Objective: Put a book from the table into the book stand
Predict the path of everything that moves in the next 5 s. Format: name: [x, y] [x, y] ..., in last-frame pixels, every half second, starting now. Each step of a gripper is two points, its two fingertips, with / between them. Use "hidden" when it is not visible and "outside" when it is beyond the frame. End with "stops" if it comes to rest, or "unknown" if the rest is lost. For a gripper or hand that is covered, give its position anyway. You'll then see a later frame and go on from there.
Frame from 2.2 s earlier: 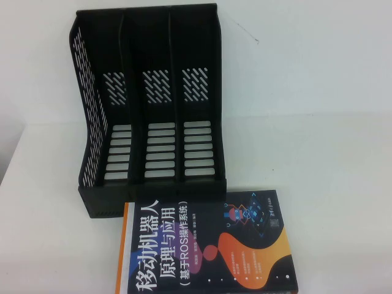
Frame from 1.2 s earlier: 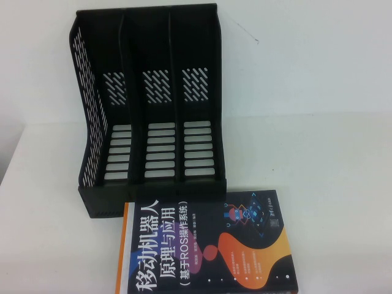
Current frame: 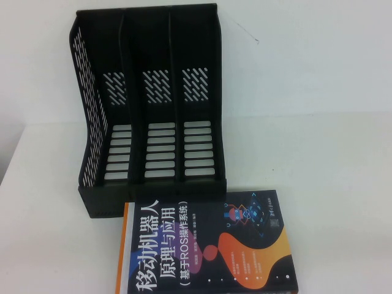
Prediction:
dark robotics book: [208, 243] [208, 243] [208, 243] [208, 243] [207, 243] [197, 243] [181, 244] [180, 244] [175, 244] [171, 244] [167, 244]
robot's left gripper: outside outside outside [54, 280]/[54, 280] [76, 225]/[77, 225] [63, 209]/[63, 209] [29, 208]/[29, 208] [78, 220]/[78, 220] [72, 236]/[82, 217] [86, 248]/[93, 222] [126, 252]/[133, 231]
robot's right gripper: outside outside outside outside [309, 231]/[309, 231] [271, 239]/[271, 239] [256, 243]/[256, 243] [269, 239]/[269, 239] [252, 240]/[252, 240] [248, 235]/[248, 235] [246, 237]/[246, 237]

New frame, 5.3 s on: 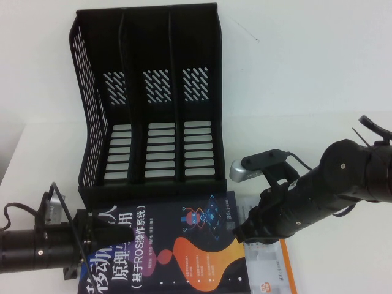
dark robotics book: [164, 244] [163, 244] [161, 245] [153, 245] [139, 246] [103, 219] [69, 139] [38, 61] [35, 49] [63, 79] [87, 111]
robot's left gripper: [129, 247]/[133, 235] [129, 249]/[133, 237] [124, 240]/[130, 230] [120, 238]/[127, 230] [101, 237]/[107, 227] [79, 210]/[87, 200] [31, 107]/[35, 102] outside outside [48, 31]/[54, 28] [75, 69]/[83, 66]
robot's right gripper: [246, 238]/[246, 238] [246, 236]/[247, 236] [249, 229]/[249, 229] [250, 238]/[250, 238] [249, 241]/[249, 241] [251, 241]/[251, 241] [257, 223]/[258, 223] [269, 208]/[269, 208] [272, 206]/[272, 206] stops

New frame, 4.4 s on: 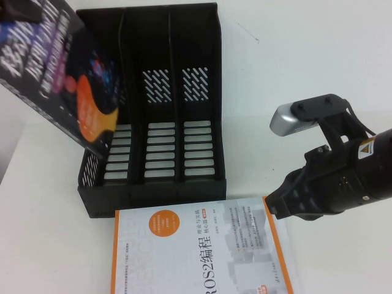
dark robotics book: [57, 71] [86, 110] [87, 114] stops
robot's left gripper: [33, 20]/[40, 17] [75, 64]/[82, 62] [59, 55]/[72, 52] outside outside outside outside outside outside outside outside
robot's right gripper: [271, 205]/[272, 205] [271, 205]/[271, 205] [284, 195]/[285, 195] outside outside outside stops

